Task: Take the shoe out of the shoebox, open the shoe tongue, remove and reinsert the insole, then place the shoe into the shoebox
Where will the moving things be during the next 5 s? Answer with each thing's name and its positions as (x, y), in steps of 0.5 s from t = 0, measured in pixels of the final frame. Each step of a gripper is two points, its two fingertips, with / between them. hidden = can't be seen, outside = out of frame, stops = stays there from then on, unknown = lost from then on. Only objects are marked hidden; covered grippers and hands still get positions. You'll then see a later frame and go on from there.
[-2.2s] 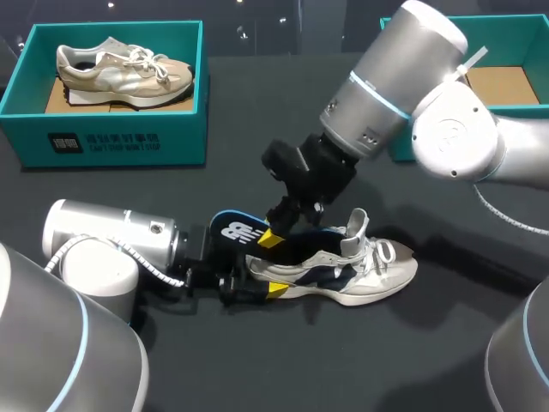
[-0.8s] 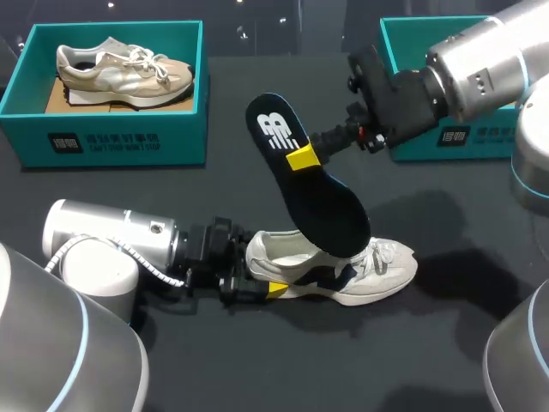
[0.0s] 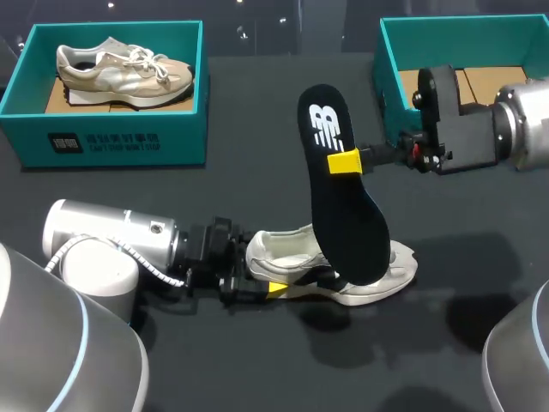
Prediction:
black and blue insole: (343, 189) (359, 196) (367, 204) (371, 208) stops
robot's left gripper: (287, 252)/(287, 288) (287, 252)/(287, 288) (289, 251)/(288, 289) (280, 251)/(276, 289) (276, 245)/(271, 283) (272, 243)/(267, 279) (268, 233)/(268, 268) (272, 236)/(269, 273) (278, 238)/(278, 277) (293, 216)/(293, 254) (309, 224)/(309, 253)
robot's right gripper: (327, 166)/(326, 165) (344, 173)/(343, 172) (356, 184)/(355, 183) stops

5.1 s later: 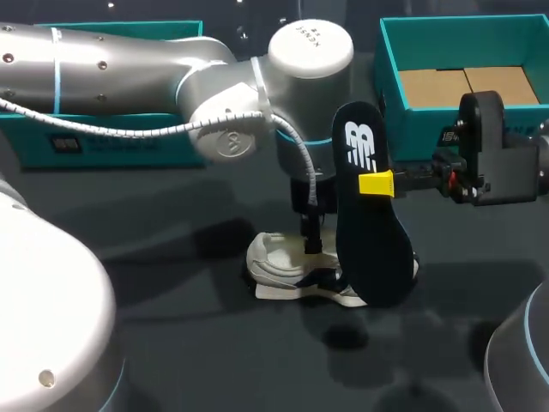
white and navy sneaker: (331, 269) (331, 269) (323, 269) (316, 262) (310, 257) (305, 258) (299, 260) (294, 262) (303, 262) stops
robot's left gripper: (312, 228)/(313, 255) (320, 246)/(320, 252) (317, 252)/(317, 253) (316, 245)/(315, 246) (310, 231)/(309, 232) (307, 225)/(305, 225) (306, 236)/(305, 236) (305, 242)/(304, 242) (313, 246)/(312, 246) (345, 231)/(312, 233) (348, 195)/(300, 208)

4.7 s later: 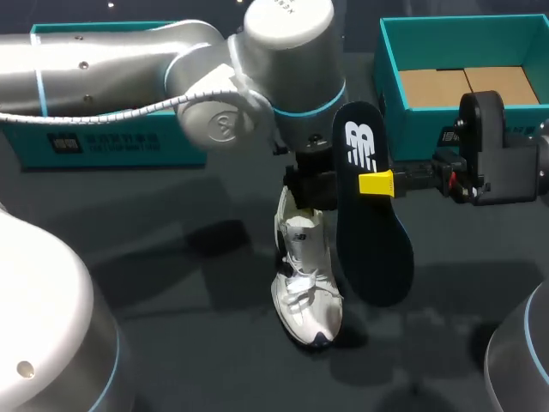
black and blue insole: (371, 208) (371, 208) (376, 205) (381, 202) (408, 172) (405, 161) (397, 145) (389, 136) (379, 130) (361, 138) (354, 141)
robot's left gripper: (360, 204)/(314, 213) (349, 183)/(302, 199) (356, 145)/(314, 168) (349, 121)/(320, 152) (346, 105)/(330, 139) (340, 108)/(328, 142) (337, 103)/(327, 139) (330, 93)/(319, 132) (339, 101)/(329, 140) (341, 116)/(334, 143) (346, 124)/(340, 140)
robot's right gripper: (357, 186)/(357, 185) (357, 186)/(357, 185) (358, 186)/(357, 185) (358, 186)/(357, 185) (401, 141)/(400, 141) (395, 124)/(395, 125) (385, 107)/(385, 109) (375, 96)/(374, 97) (367, 91)/(367, 93) (350, 101)/(350, 103) (341, 105)/(341, 108)

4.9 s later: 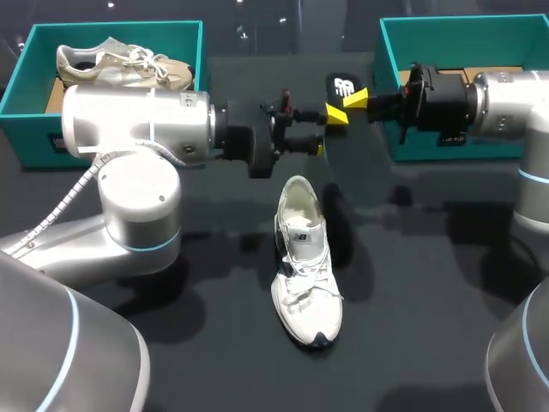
black and blue insole: (355, 141) (352, 142) (335, 145) (316, 148) (292, 137) (292, 124) (291, 115) (289, 108) (288, 104) (293, 110) (299, 120)
robot's left gripper: (345, 122)/(339, 142) (348, 128)/(345, 136) (341, 129)/(340, 131) (309, 135)/(309, 138) (286, 138)/(286, 141) (286, 138)/(286, 141) (296, 126)/(297, 129) (293, 123)/(293, 124) (289, 113)/(290, 113) (297, 110)/(297, 108) (301, 117)/(301, 115)
robot's right gripper: (343, 105)/(342, 107) (336, 107)/(336, 109) (340, 99)/(338, 115) (372, 92)/(365, 132) (386, 96)/(377, 136) stops

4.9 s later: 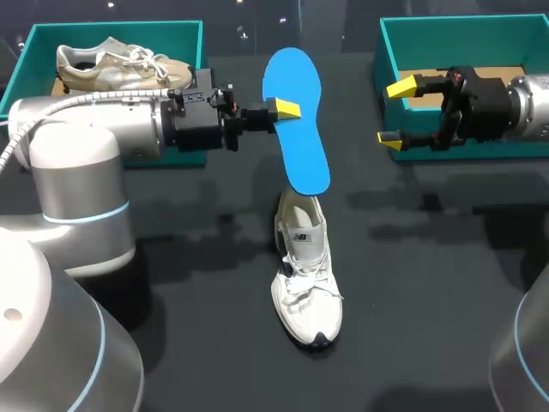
black and blue insole: (297, 118) (304, 126) stops
robot's right gripper: (386, 96)/(378, 136) (386, 96)/(378, 136) (386, 91)/(383, 130) (375, 69)/(392, 108) (340, 65)/(380, 95) (305, 74)/(361, 88) (275, 91)/(338, 90) (268, 97)/(333, 87) (293, 90)/(357, 86) (327, 87)/(388, 94) (353, 88)/(404, 106)

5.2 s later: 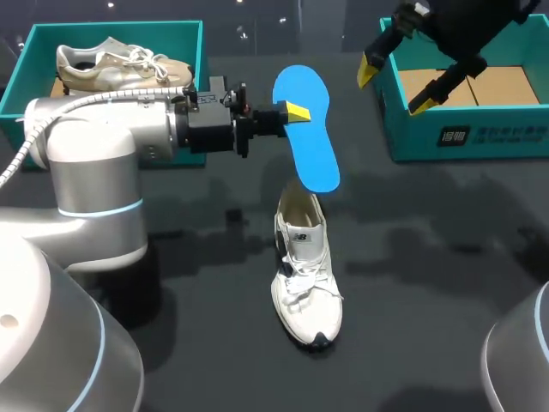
black and blue insole: (306, 126) (306, 126) (306, 126) (306, 126) (305, 116) (292, 87) (290, 71) (284, 67) (291, 76) (291, 97) (294, 110)
robot's left gripper: (308, 119)/(309, 117) (308, 119)/(309, 117) (308, 119)/(309, 117) (308, 119)/(309, 117) (307, 112)/(307, 110) (295, 84)/(296, 83) (294, 83)/(295, 83) (285, 83)/(285, 85) (292, 92)/(292, 95) (288, 101)/(288, 105) (292, 104)/(291, 107)
robot's right gripper: (359, 87)/(404, 112) (366, 93)/(392, 129) (372, 98)/(381, 140) (374, 99)/(377, 144) (378, 104)/(374, 148) stops

